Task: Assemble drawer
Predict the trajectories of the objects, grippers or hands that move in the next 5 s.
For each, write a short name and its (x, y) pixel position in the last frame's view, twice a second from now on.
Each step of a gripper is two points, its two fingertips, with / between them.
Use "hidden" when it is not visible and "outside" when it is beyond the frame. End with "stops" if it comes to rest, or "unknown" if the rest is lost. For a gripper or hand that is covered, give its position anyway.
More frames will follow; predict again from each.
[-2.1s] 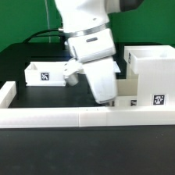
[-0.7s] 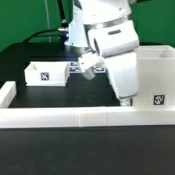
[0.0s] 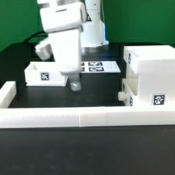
gripper: (75, 88)/(75, 78) (60, 79)/(64, 70) (55, 79)/(66, 70) (39, 70)/(60, 64) (38, 70)/(64, 65) (37, 64)/(63, 60) (39, 65)/(65, 61) (49, 68)/(73, 64) (56, 75)/(79, 73) (56, 77)/(77, 75) (65, 76)/(67, 75)

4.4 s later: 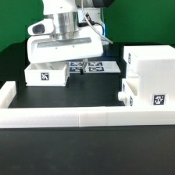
white drawer with knob: (47, 74) (49, 74) (52, 73) (64, 67) (71, 65) (78, 67) (86, 68) (93, 70) (98, 72) (101, 73) (103, 75)
gripper: (56, 77)/(78, 75) (64, 76)/(68, 75) (68, 74)/(69, 74) (84, 63)/(86, 62) (86, 61)/(88, 60) (86, 63)/(87, 62) (84, 64)/(85, 63) (85, 67)/(85, 66) (86, 68)/(85, 68) (89, 71)/(89, 70) (90, 73)/(89, 72)

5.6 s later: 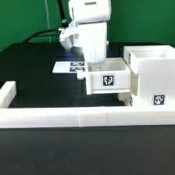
white drawer with knob: (107, 76) (107, 77) (110, 78) (111, 78) (111, 79) (111, 79) (112, 79) stops
gripper: (95, 74)/(95, 73) (96, 74)/(96, 73) (98, 76)/(98, 75) (99, 76)/(99, 76) (99, 76)/(99, 75) (100, 76)/(100, 76) (102, 77)/(101, 76) (101, 77)/(101, 76) (100, 78)/(100, 77) (100, 77)/(100, 77) (102, 77)/(101, 77)

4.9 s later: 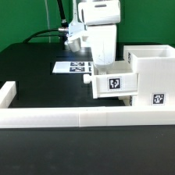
white drawer with knob: (114, 79) (113, 79) (113, 79) (115, 79) (116, 79) (117, 79) (117, 80) (117, 80) (117, 78) (118, 78) (121, 78)
gripper: (102, 77)/(101, 77) (101, 77)/(101, 77) (100, 77)/(100, 77) (101, 78)/(101, 77) (104, 77)/(104, 77) (103, 78)/(103, 77) (105, 77)/(105, 77) (106, 78)/(106, 77) (107, 75)/(107, 74) (107, 74)/(107, 73) (109, 76)/(109, 75)

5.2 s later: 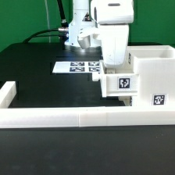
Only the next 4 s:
white drawer with knob: (123, 78) (123, 78) (123, 78) (124, 78) (128, 79) (133, 79) (138, 79) (141, 78) (145, 78)
gripper: (110, 75)/(110, 75) (112, 75)/(111, 71) (113, 57)/(110, 50) (84, 57)/(83, 50) (81, 78)/(80, 68) (100, 86)/(97, 75) (121, 85)/(115, 73) (125, 84)/(119, 72) (89, 74)/(86, 63)

